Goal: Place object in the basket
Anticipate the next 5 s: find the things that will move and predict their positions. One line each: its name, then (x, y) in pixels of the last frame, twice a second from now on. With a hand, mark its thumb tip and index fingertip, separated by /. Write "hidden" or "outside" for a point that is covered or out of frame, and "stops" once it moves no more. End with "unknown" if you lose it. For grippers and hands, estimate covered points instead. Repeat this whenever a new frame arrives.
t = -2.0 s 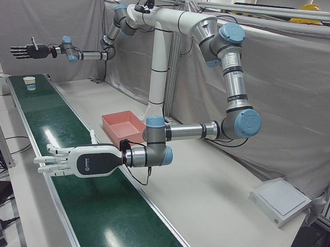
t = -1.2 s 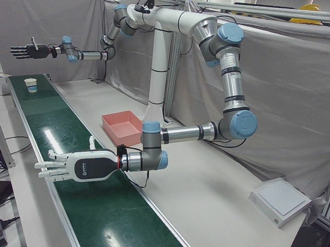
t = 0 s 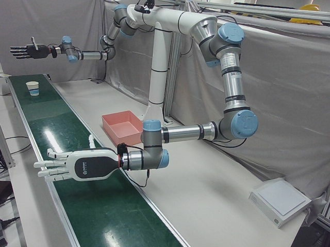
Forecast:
white and blue paper cup: (33, 89) (34, 90) (35, 91) (36, 93) (37, 94) (37, 96) (38, 97) (39, 99) (41, 101) (42, 102) (43, 104)
right robot hand: (91, 135)/(49, 150) (91, 135)/(49, 149) (91, 134)/(50, 148) (90, 133)/(50, 147) (90, 131)/(50, 144) (91, 129)/(50, 142) (91, 127)/(51, 139) (92, 126)/(52, 137) (93, 124)/(52, 135) (93, 126)/(53, 137) (93, 128)/(53, 139)

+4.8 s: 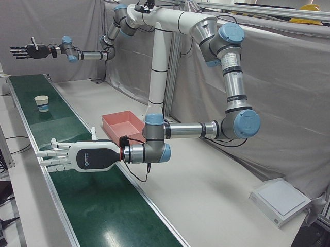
white and blue paper cup: (42, 103) (43, 105) (44, 107) (45, 109) (47, 111) (48, 113) (49, 115) (50, 117) (52, 119) (53, 121) (55, 124)
right robot hand: (93, 128)/(54, 139) (93, 128)/(53, 139) (92, 128)/(52, 139) (91, 129)/(52, 140) (92, 131)/(53, 142) (92, 133)/(54, 144) (92, 132)/(54, 144) (92, 132)/(55, 143) (90, 133)/(52, 144) (88, 134)/(49, 145) (85, 135)/(46, 147)

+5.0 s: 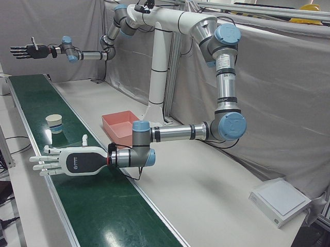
white and blue paper cup: (55, 123) (56, 126) (57, 129) (59, 131) (61, 134) (62, 137) (64, 139) (66, 142) (68, 146) (70, 149) (73, 151)
right robot hand: (85, 135)/(46, 147) (86, 135)/(47, 145) (87, 136)/(48, 147) (88, 138)/(49, 149) (89, 139)/(51, 150) (89, 138)/(51, 149) (89, 138)/(51, 148) (88, 139)/(51, 150) (88, 141)/(51, 152) (89, 141)/(51, 152) (88, 143)/(55, 153)

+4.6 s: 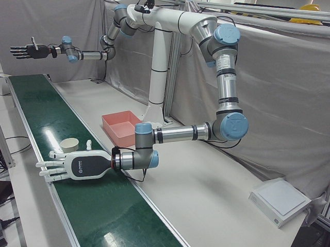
white and blue paper cup: (70, 149) (74, 152) (77, 154) (83, 152) (96, 135) (109, 119) (120, 108) (127, 109) hidden hidden hidden
right robot hand: (89, 141)/(52, 152) (88, 143)/(56, 153) (87, 146)/(61, 153) (90, 143)/(68, 149) (102, 128)/(83, 132) (114, 112)/(98, 115) (125, 102)/(110, 103) (131, 104)/(118, 104) (135, 106)/(118, 108) (138, 108)/(117, 112) (140, 101)/(117, 106)

